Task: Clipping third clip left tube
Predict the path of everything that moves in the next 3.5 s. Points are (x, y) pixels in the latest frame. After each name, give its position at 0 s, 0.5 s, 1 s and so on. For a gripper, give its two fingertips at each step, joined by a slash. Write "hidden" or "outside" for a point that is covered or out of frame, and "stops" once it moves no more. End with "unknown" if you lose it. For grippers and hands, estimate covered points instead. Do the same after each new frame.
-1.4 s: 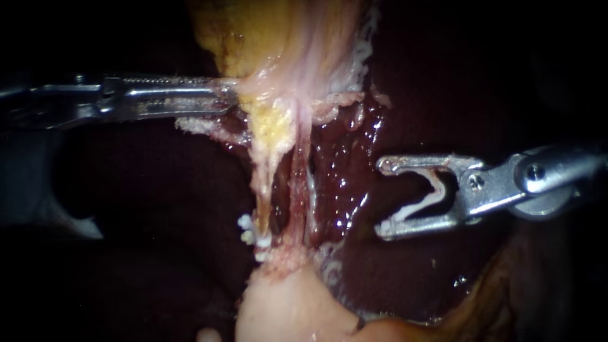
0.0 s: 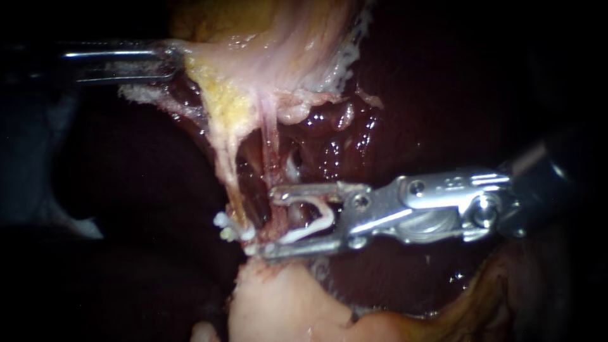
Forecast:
white surgical clip: (299, 219) (281, 206) (253, 196) (221, 187) (208, 172) (203, 167) (199, 169) (199, 178)
pale duct with clips: (229, 180) (230, 180) (228, 180) (224, 181) (222, 182) (223, 182) (221, 184) (219, 189)
right gripper: (272, 193)/(253, 252) (255, 182)/(234, 240) (223, 174)/(208, 230) (185, 166)/(177, 220) (172, 151)/(159, 203) (170, 146)/(153, 194) (162, 153)/(146, 190) (158, 175)/(155, 187)

